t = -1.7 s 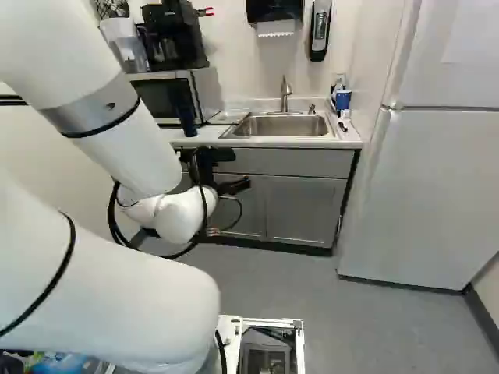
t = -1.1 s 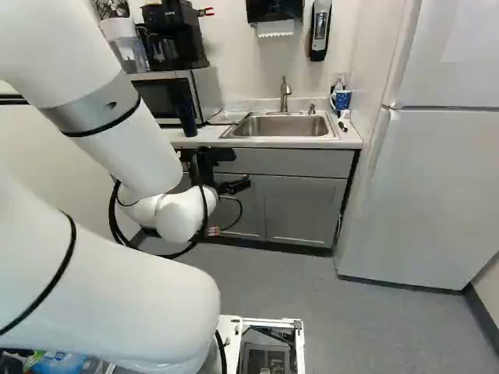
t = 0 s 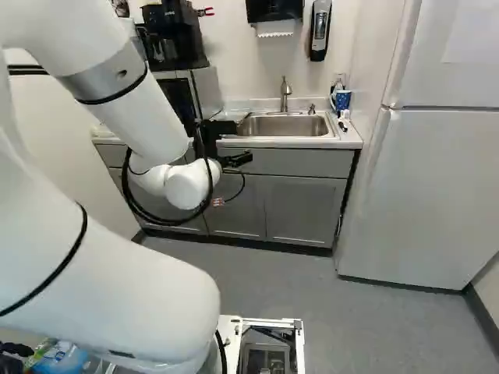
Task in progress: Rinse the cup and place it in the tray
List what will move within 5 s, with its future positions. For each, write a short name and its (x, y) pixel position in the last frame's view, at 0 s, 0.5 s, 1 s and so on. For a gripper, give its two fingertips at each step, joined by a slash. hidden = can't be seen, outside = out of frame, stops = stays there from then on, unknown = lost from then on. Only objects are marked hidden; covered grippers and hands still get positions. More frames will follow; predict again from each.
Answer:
black robot gripper: (211, 155)/(251, 156) (211, 147)/(251, 148) (210, 141)/(251, 142) (210, 136)/(250, 136) (210, 130)/(250, 131) (210, 121)/(250, 122) (209, 111)/(249, 111) (209, 101)/(249, 101) (208, 92)/(249, 90) (208, 85)/(249, 84) (208, 84)/(249, 83)

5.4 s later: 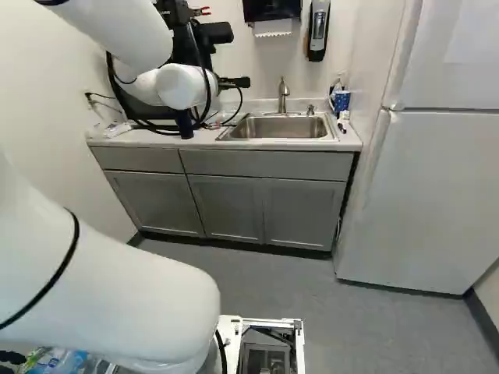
dark blue cup: (184, 123) (168, 126) (152, 130) (146, 133) (135, 136) (124, 138) (119, 139) stops
metal faucet handle: (282, 81) (275, 82) (267, 84) (267, 85) (263, 86) (259, 87) stops
black robot gripper: (208, 83)/(249, 82) (208, 83)/(249, 82) (208, 83)/(249, 82) (208, 83)/(249, 82) (208, 83)/(249, 82) (208, 83)/(249, 82) (208, 83)/(249, 82) (210, 83)/(249, 81) (214, 82)/(251, 80) (218, 83)/(252, 82) (224, 85)/(254, 84)

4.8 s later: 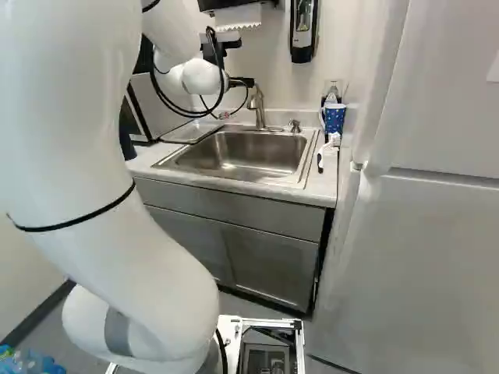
black robot gripper: (221, 83)/(253, 83) (227, 86)/(256, 86) (232, 85)/(258, 85) (232, 84)/(259, 84) (232, 82)/(259, 82) (232, 79)/(258, 79) (232, 79)/(258, 79) (230, 80)/(259, 79) (230, 82)/(262, 81) (231, 89)/(266, 90) (231, 100)/(269, 104)

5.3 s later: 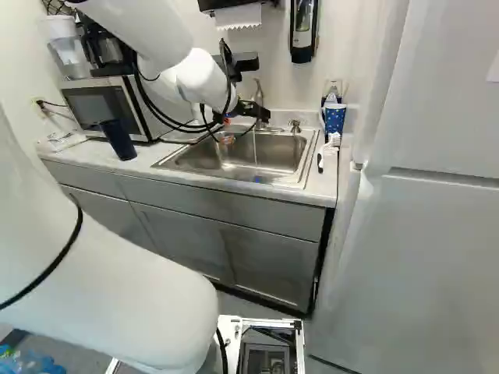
black robot gripper: (229, 111)/(269, 117) (228, 116)/(268, 122) (220, 117)/(259, 122) (209, 118)/(249, 121) (198, 118)/(236, 120) (187, 119)/(224, 120) (176, 119)/(212, 120) (165, 119)/(200, 120) (154, 120)/(188, 120) (143, 121)/(175, 120) (133, 123)/(164, 122)

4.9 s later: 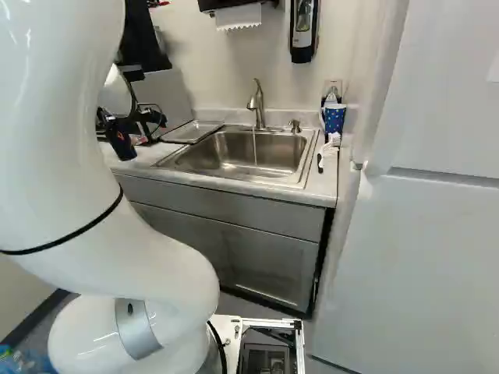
black robot gripper: (134, 122)/(165, 122) (127, 125)/(158, 124) (120, 128)/(151, 127) (113, 131)/(144, 129) (109, 133)/(140, 131) (107, 135)/(138, 134) (106, 138)/(138, 137) (105, 141)/(138, 140) (105, 141)/(138, 141) (106, 142)/(136, 141) (109, 142)/(133, 141)

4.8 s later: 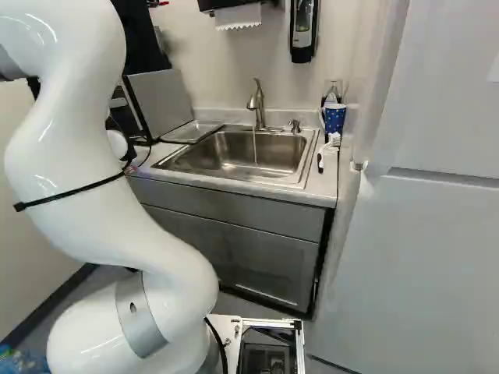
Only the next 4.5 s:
dark blue cup: (119, 139) (120, 139) (125, 133) (133, 124) (141, 115) (150, 103) (162, 95) (175, 93) (189, 98) (202, 105)
black robot gripper: (108, 142)/(133, 141) (110, 142)/(132, 141) (115, 135)/(137, 134) (122, 126)/(145, 125) (130, 116)/(153, 116) (138, 105)/(162, 104) (150, 97)/(174, 95) (164, 95)/(187, 93) (178, 100)/(201, 98) (190, 107)/(214, 105)

